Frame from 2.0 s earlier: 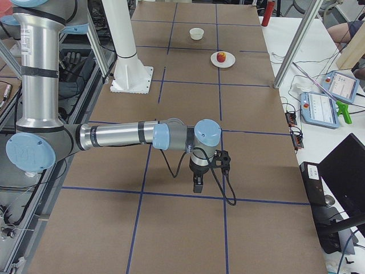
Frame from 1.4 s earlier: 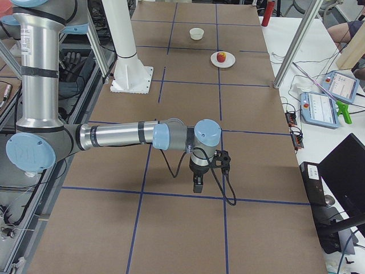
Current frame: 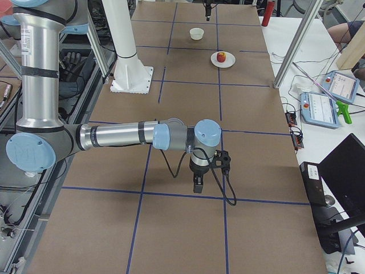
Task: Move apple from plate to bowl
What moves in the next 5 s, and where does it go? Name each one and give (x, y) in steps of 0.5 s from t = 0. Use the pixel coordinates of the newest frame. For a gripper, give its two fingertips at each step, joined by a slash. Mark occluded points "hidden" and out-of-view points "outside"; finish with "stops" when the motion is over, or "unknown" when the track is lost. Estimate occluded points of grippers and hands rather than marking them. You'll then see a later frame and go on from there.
red and yellow apple: (221, 57) (221, 57) (221, 57) (221, 57) (221, 57) (221, 57) (220, 53) (214, 40) (208, 29) (201, 22) (199, 22)
right gripper: (208, 21)/(207, 18) (213, 32)/(211, 29) (218, 44)/(215, 40) (224, 55)/(218, 51) (223, 57)/(219, 53) (223, 58)/(219, 55) (221, 56)/(218, 52) (215, 42)/(212, 39) (208, 31)/(206, 28) (201, 24)/(200, 21) (199, 24)/(198, 21)

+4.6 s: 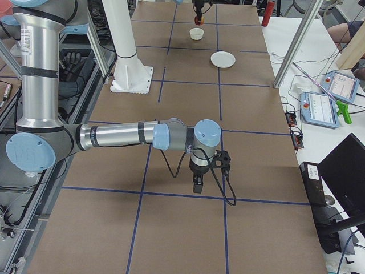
red and yellow apple: (199, 20) (199, 23) (198, 27) (197, 29) (197, 30) stops
right gripper: (199, 22)/(198, 19) (199, 25)/(198, 22) (198, 28)/(197, 26) (198, 30)/(197, 27) (197, 32)/(197, 29) (197, 33)/(196, 31) (197, 34)/(196, 31) (197, 34)/(196, 31) (197, 33)/(195, 29) (194, 25)/(194, 21) outside

